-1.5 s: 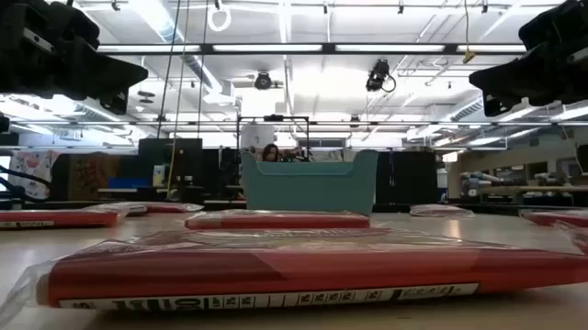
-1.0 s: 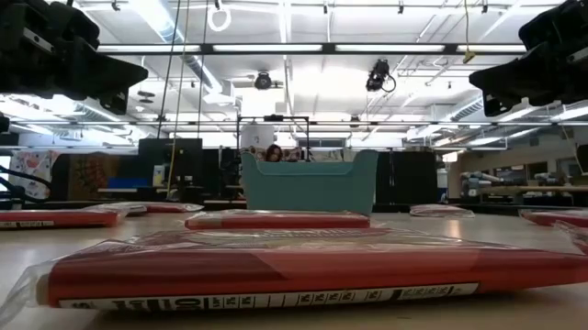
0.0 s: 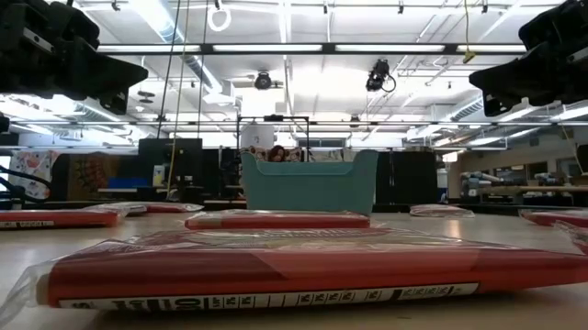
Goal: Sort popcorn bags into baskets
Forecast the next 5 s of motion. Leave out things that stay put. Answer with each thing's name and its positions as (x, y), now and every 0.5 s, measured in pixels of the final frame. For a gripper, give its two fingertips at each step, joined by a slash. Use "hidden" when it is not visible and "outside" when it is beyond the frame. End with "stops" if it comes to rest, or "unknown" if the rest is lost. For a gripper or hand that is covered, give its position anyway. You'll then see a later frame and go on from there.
red popcorn bag: (277, 220) (277, 220) (277, 220) (277, 220) (277, 220) (277, 220) (278, 220) (280, 220) (277, 221) (267, 221) (261, 220)
robot's left gripper: (146, 75)/(145, 74) (146, 75)/(145, 74) (155, 81)/(154, 80) (157, 91)/(156, 91) (184, 116)/(184, 115) (210, 189)/(208, 188) (214, 226)/(207, 228) (187, 226)/(176, 224) (240, 199)/(233, 196) (193, 210)/(187, 206) (235, 223)/(226, 227)
robot's right gripper: (471, 79)/(469, 81) (471, 80)/(468, 81) (456, 40)/(455, 42) (447, 51)/(446, 53) (389, 69)/(389, 70) (344, 165)/(347, 168) (313, 205)/(353, 241) (306, 200)/(344, 234) (308, 210)/(333, 231) (301, 206)/(334, 234) (297, 205)/(328, 232)

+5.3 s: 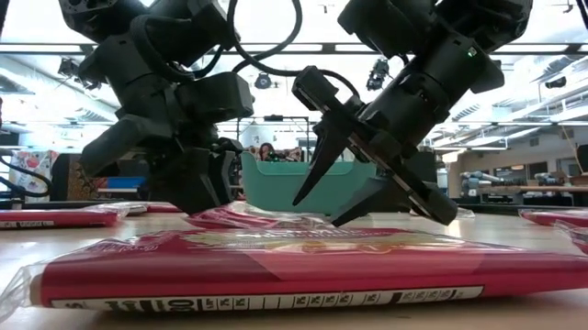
red popcorn bag: (258, 218) (263, 205) (279, 203) (301, 187) (329, 147) (350, 140) hidden hidden hidden hidden hidden
robot's left gripper: (235, 223)/(227, 227) (241, 220)/(233, 224) (261, 219)/(255, 223) (229, 199)/(224, 201) (198, 133)/(196, 134) (197, 115)/(197, 114) (194, 120)/(195, 120) (188, 124)/(189, 123) (185, 126)/(185, 124) (175, 131)/(175, 129) (171, 106)/(172, 103)
robot's right gripper: (292, 195)/(318, 221) (278, 146)/(298, 172) (304, 181)/(314, 190) (316, 157)/(318, 158) (331, 83)/(332, 83) (353, 132)/(355, 132) (367, 148)/(369, 147) (364, 179)/(369, 176) (360, 163)/(368, 160) (336, 109)/(348, 110) (294, 164)/(315, 168)

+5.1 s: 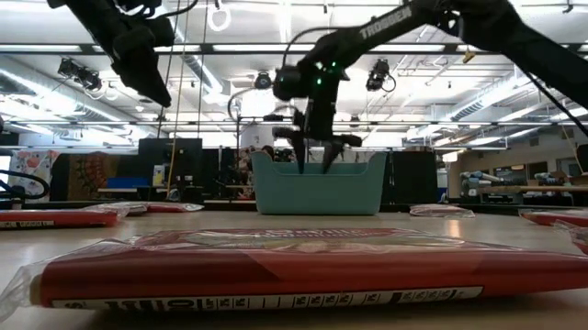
red popcorn bag: hidden hidden hidden hidden hidden hidden hidden (350, 159) (371, 154) hidden hidden
teal plastic basket: (319, 185) (319, 185) (322, 185) (322, 185) (322, 185) (309, 185) (299, 185) (308, 185) (326, 185) stops
robot's left gripper: (169, 106)/(170, 103) (153, 114)/(154, 111) (153, 115)/(153, 112) (159, 112)/(160, 109) (158, 112)/(159, 110) (158, 112)/(160, 110) (158, 112)/(160, 110) (173, 105)/(175, 102) (201, 143)/(201, 143) (239, 179)/(238, 183) (250, 189)/(250, 194)
robot's right gripper: (302, 177)/(322, 178) (339, 185)/(358, 182) (332, 203)/(351, 201) (294, 188)/(312, 192) (313, 198)/(331, 200) (293, 206)/(307, 212) (297, 202)/(298, 202) (353, 148)/(353, 148) (388, 134)/(388, 134) (352, 156)/(352, 156) (303, 179)/(303, 179)

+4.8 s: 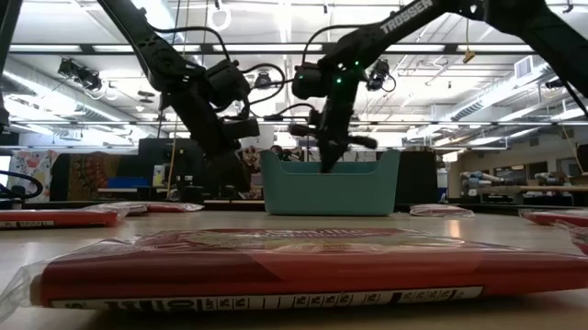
teal plastic basket: (330, 185) (327, 185) (324, 185) stops
robot's left gripper: (248, 187)/(248, 191) (251, 188)/(252, 193) (253, 186)/(254, 191) (256, 180)/(258, 185) (242, 176)/(243, 181) (223, 174)/(227, 176) (232, 176)/(235, 178) (228, 179)/(231, 181) (237, 174)/(240, 176) (254, 192)/(256, 196) (256, 185)/(259, 189)
robot's right gripper: (321, 176)/(321, 176) (287, 168)/(287, 168) (269, 162)/(270, 162) (266, 167)/(266, 167) (263, 168)/(264, 169) (261, 168)/(264, 170) (258, 165)/(265, 172) (289, 168)/(297, 171) (330, 210)/(335, 209) (322, 215)/(327, 216) (323, 187)/(325, 187)

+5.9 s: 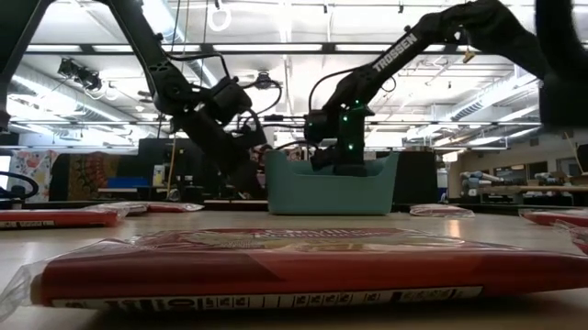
teal plastic basket: (331, 185) (336, 185) (344, 185) (352, 185) (354, 185) (354, 185) (348, 185) (334, 185) (327, 185) stops
robot's left gripper: (263, 194)/(266, 197) (282, 180)/(286, 183) (281, 176)/(285, 180) (263, 171)/(267, 176) (225, 184)/(228, 189) (205, 183)/(208, 186) (167, 191)/(172, 194) (171, 183)/(175, 186) (174, 183)/(178, 185) (222, 171)/(224, 175) (235, 192)/(237, 196)
robot's right gripper: (349, 219)/(349, 218) (304, 196)/(304, 196) (306, 196)/(307, 196) (315, 199)/(315, 198) (347, 148)/(348, 149) (425, 120)/(425, 120) (433, 158)/(434, 158) (398, 161)/(400, 161) (394, 149)/(397, 149) (346, 163)/(348, 163) (329, 198)/(330, 198)

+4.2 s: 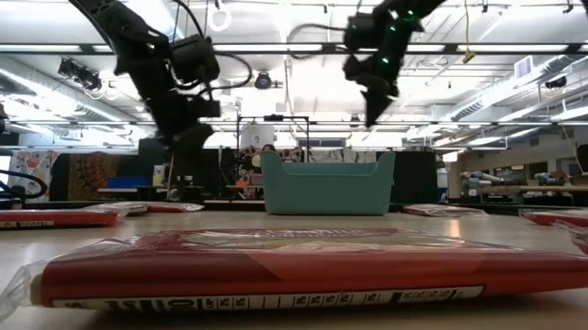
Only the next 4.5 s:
robot's left gripper: (202, 173)/(206, 175) (222, 185)/(223, 188) (239, 198)/(241, 202) (260, 186)/(262, 190) (267, 183)/(268, 186) (258, 182)/(260, 185) (233, 163)/(236, 166) (230, 144)/(234, 142) (202, 134)/(203, 128) (151, 62)/(143, 43)
robot's right gripper: (365, 128)/(367, 128) (338, 181)/(341, 182) (334, 212)/(334, 212) (298, 207)/(299, 207) (287, 202)/(287, 202) (290, 200)/(291, 200) (309, 177)/(309, 177) (372, 107)/(378, 109) (417, 106)/(430, 109) (418, 148)/(427, 147)

